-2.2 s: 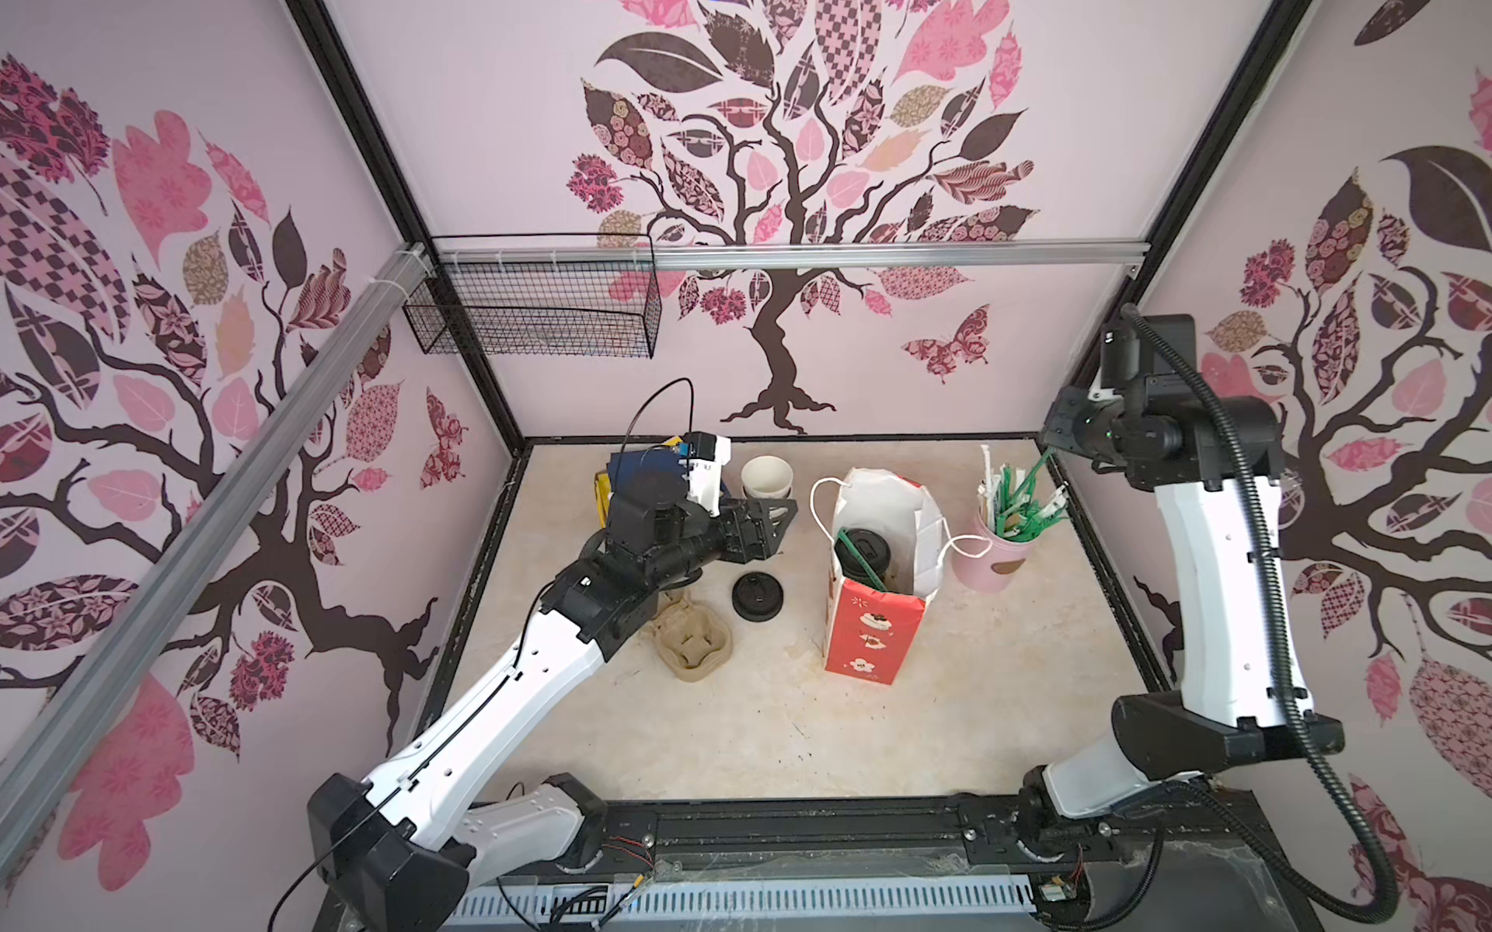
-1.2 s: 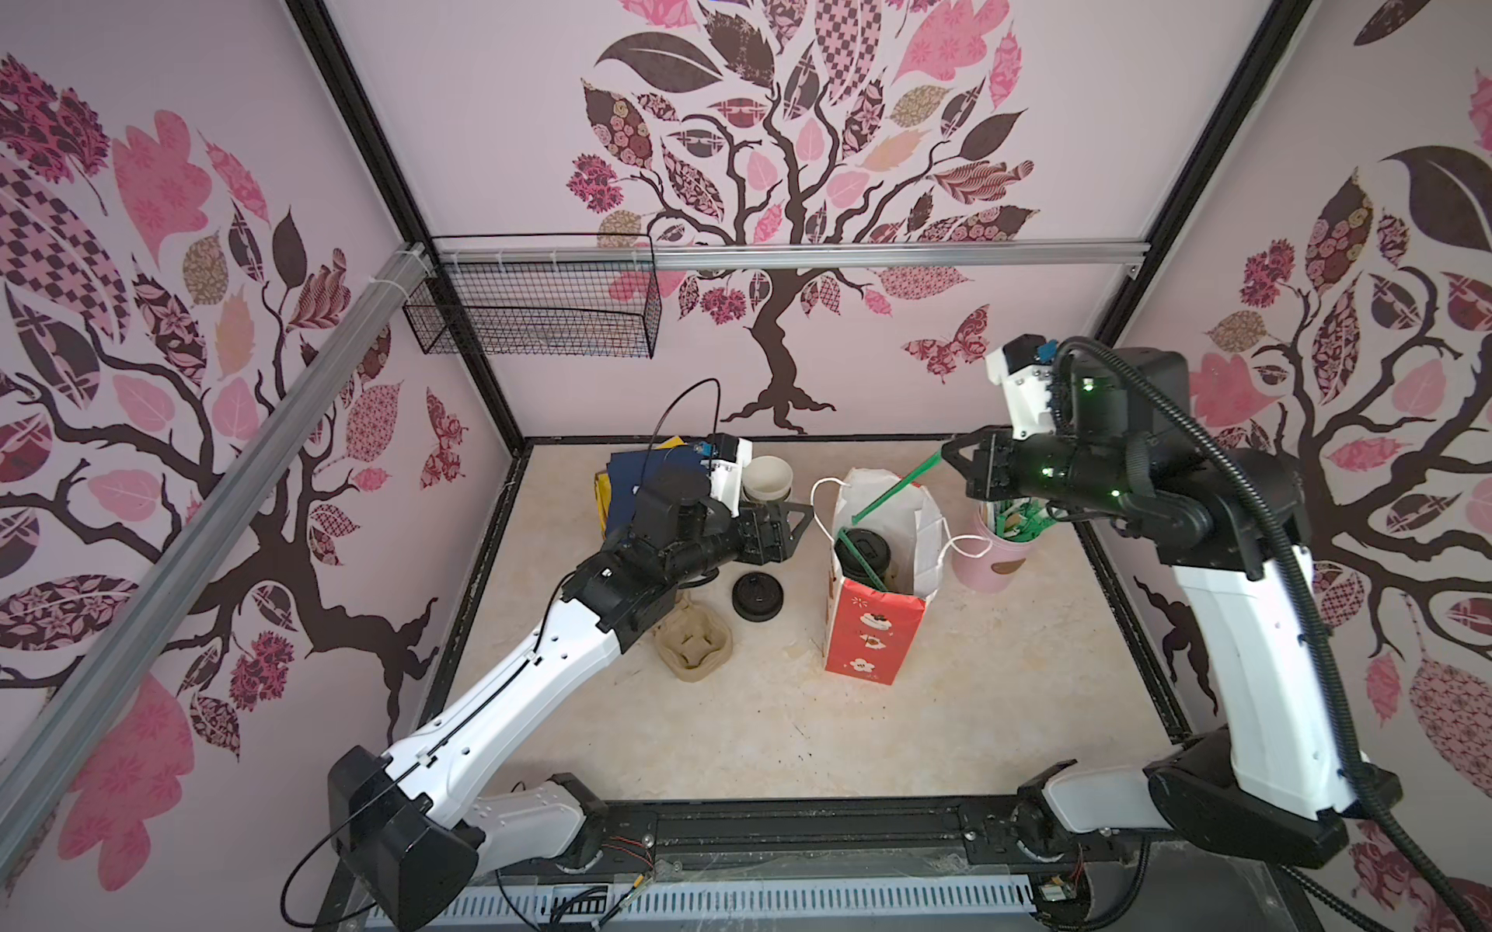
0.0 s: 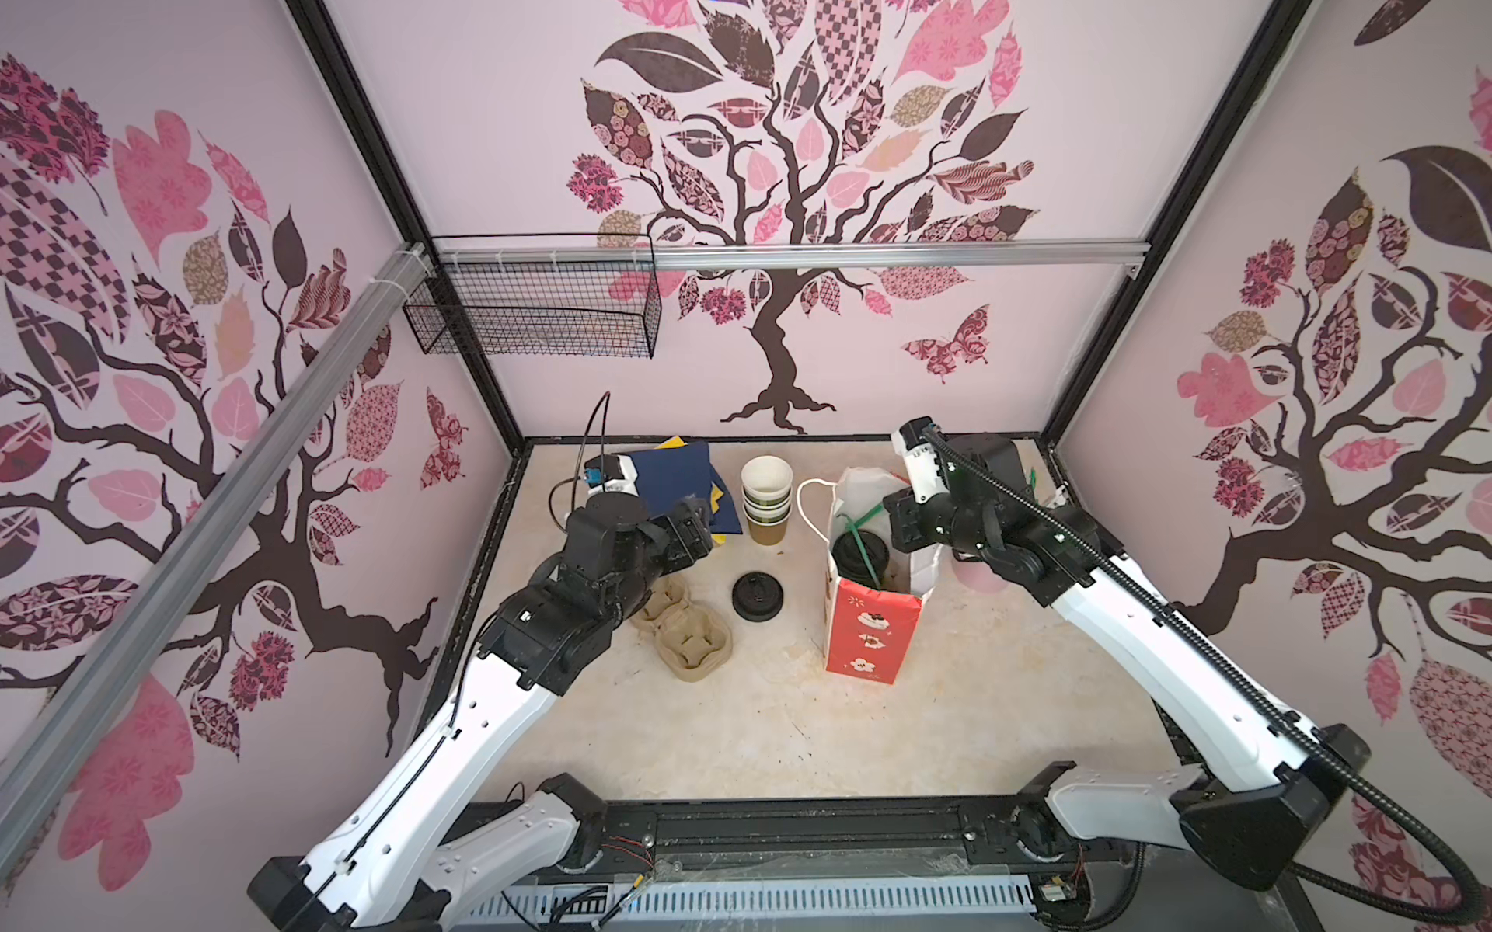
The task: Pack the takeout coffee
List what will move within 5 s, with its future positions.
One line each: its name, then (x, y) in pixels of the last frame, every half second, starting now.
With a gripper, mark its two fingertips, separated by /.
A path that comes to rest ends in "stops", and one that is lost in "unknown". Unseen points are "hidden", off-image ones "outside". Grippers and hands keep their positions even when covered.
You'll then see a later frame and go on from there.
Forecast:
dark blue napkin: (664, 489) (664, 489) (664, 489) (664, 489) (664, 489) (664, 491) (664, 494) (664, 494) (664, 494) (673, 503) (695, 525)
robot's left gripper: (658, 524)/(706, 506) (659, 523)/(707, 505) (636, 528)/(684, 507) (605, 514)/(643, 487) (629, 506)/(658, 489) (676, 494)/(704, 488) (689, 505)/(716, 503) (691, 508)/(710, 507) (689, 513)/(701, 513) (680, 489)/(682, 489) (614, 425)/(615, 424)
robot's right gripper: (885, 502)/(885, 502) (862, 525)/(894, 513) (951, 432)/(1006, 428) (917, 431)/(966, 433) (910, 426)/(958, 427) (912, 429)/(960, 427) (915, 437)/(963, 434) (917, 438)/(965, 435) (917, 438)/(966, 435) (921, 440)/(970, 437) (910, 441)/(957, 435)

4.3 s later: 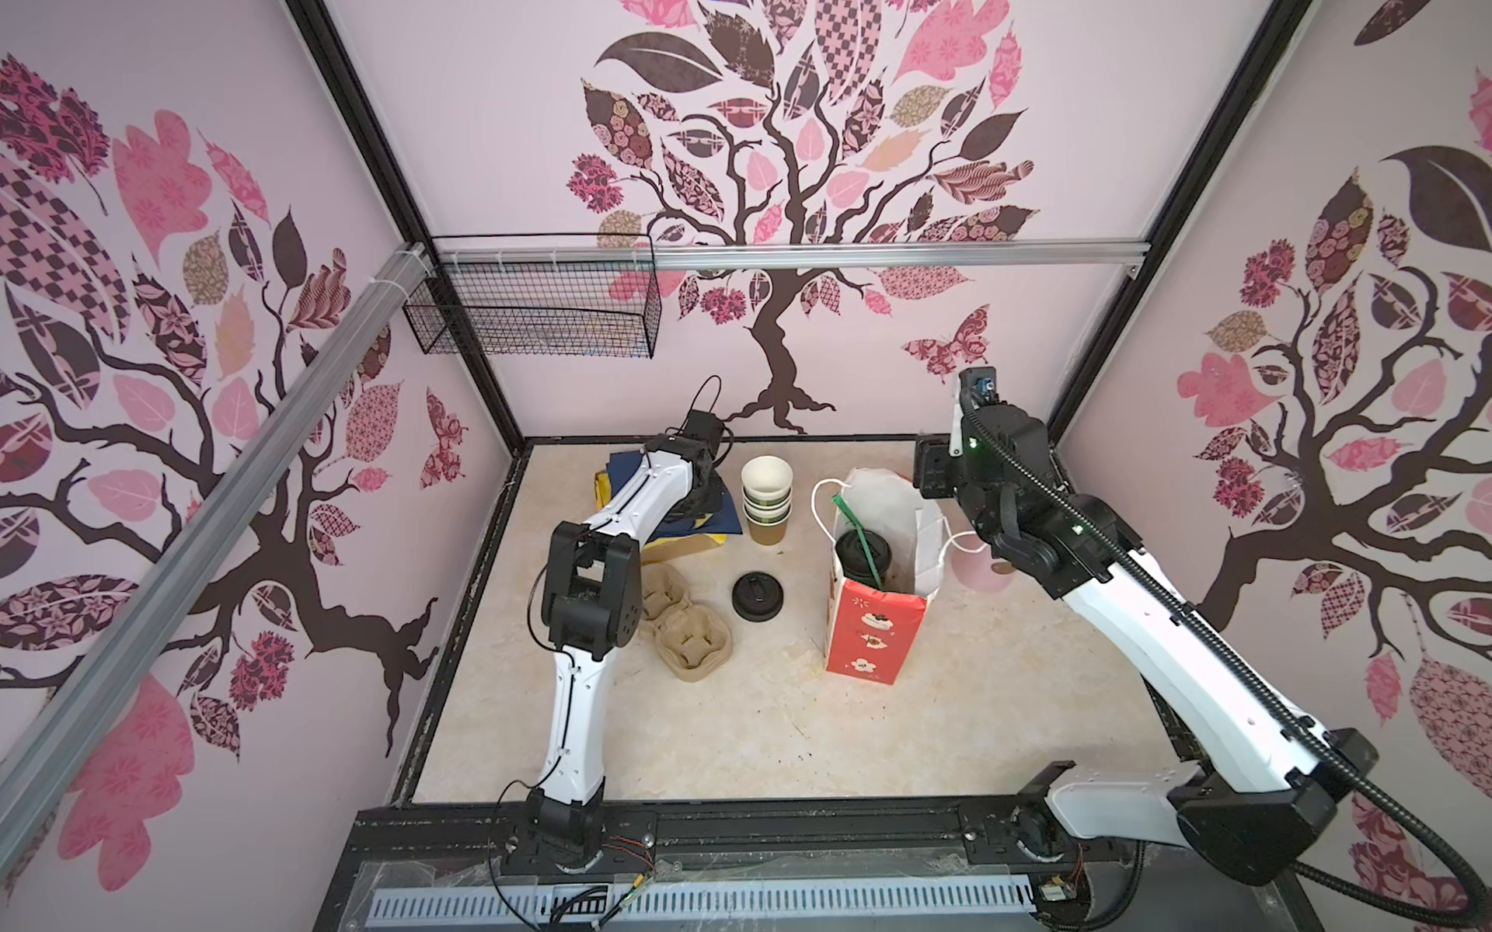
dark blue napkin: (664, 494) (686, 516) (708, 539) (730, 562) (720, 591) (721, 578) (719, 547) (724, 532) (785, 524) (887, 513) (896, 523)
robot's left gripper: (689, 509)/(691, 509) (647, 439)/(649, 439) (638, 435)/(640, 434) (692, 508)/(693, 509) (695, 557)/(696, 559) (702, 538)/(703, 540) (694, 502)/(696, 503) (693, 488)/(694, 489) (666, 442)/(712, 474) (719, 495)/(759, 517) (710, 506)/(751, 524)
robot's right gripper: (919, 437)/(967, 435) (925, 444)/(974, 440) (851, 440)/(887, 427) (783, 538)/(806, 502) (802, 550)/(817, 484) (767, 600)/(774, 531) (717, 580)/(738, 516) (714, 522)/(718, 514) (821, 478)/(822, 477) (934, 447)/(935, 447) (897, 491)/(899, 492)

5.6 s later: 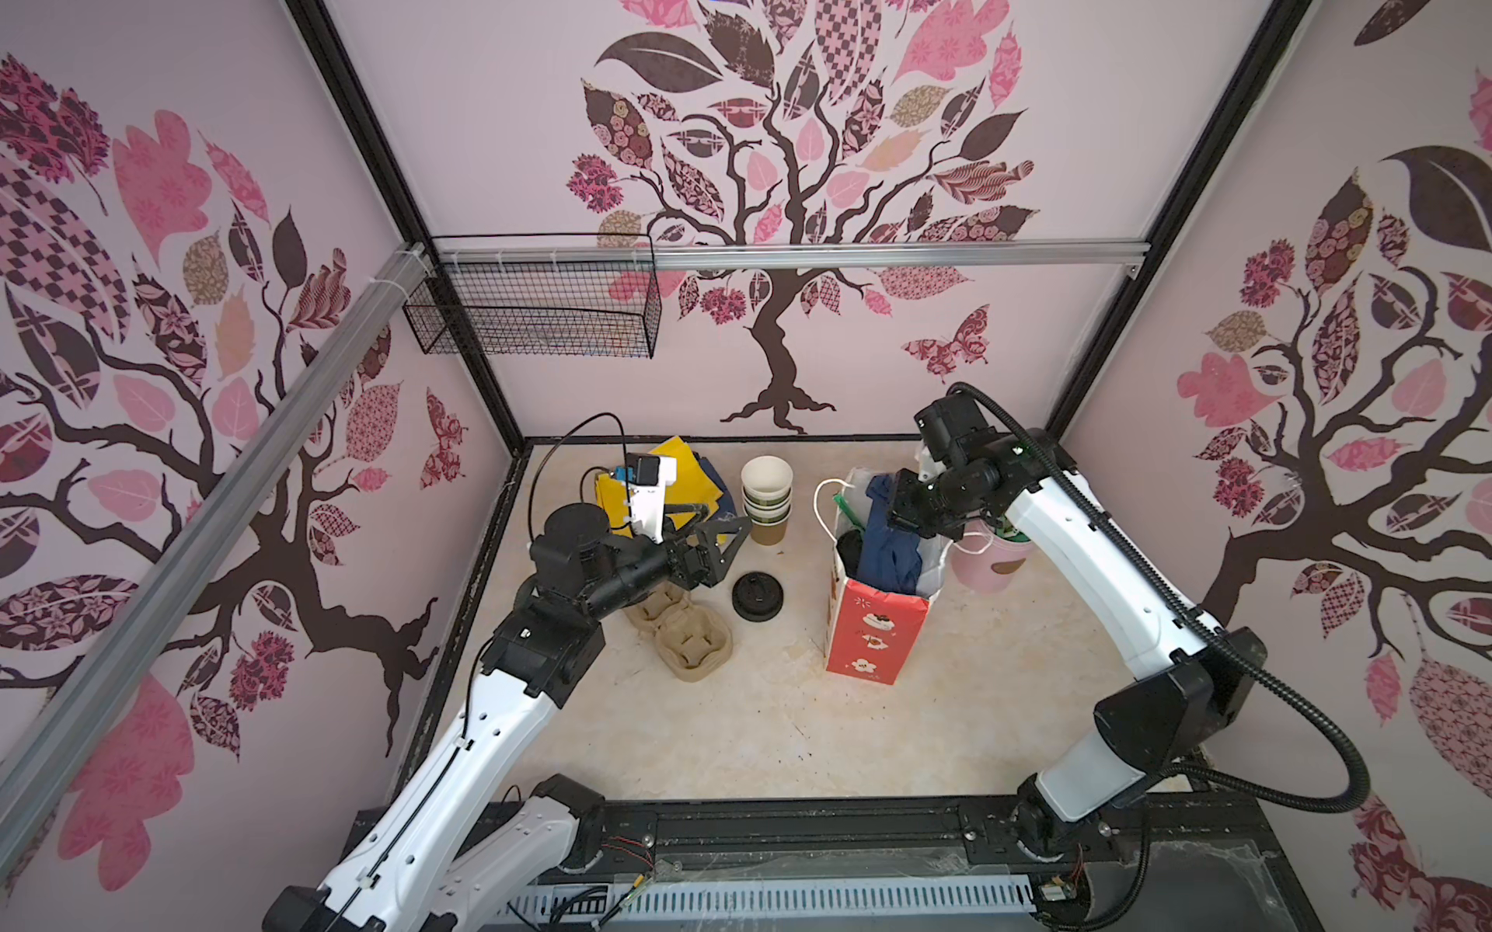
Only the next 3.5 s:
robot's left gripper: (710, 509)/(751, 524) (704, 505)/(747, 517) (703, 505)/(747, 515) (699, 505)/(743, 513) (674, 506)/(723, 507) (515, 565)/(567, 532) (508, 598)/(564, 568) (532, 589)/(587, 569)
robot's right gripper: (889, 524)/(890, 524) (879, 480)/(914, 491) (894, 534)/(899, 535) (896, 540)/(902, 541) (928, 476)/(972, 484) (1039, 570)/(1086, 589) (984, 585)/(1036, 596) (952, 558)/(999, 561)

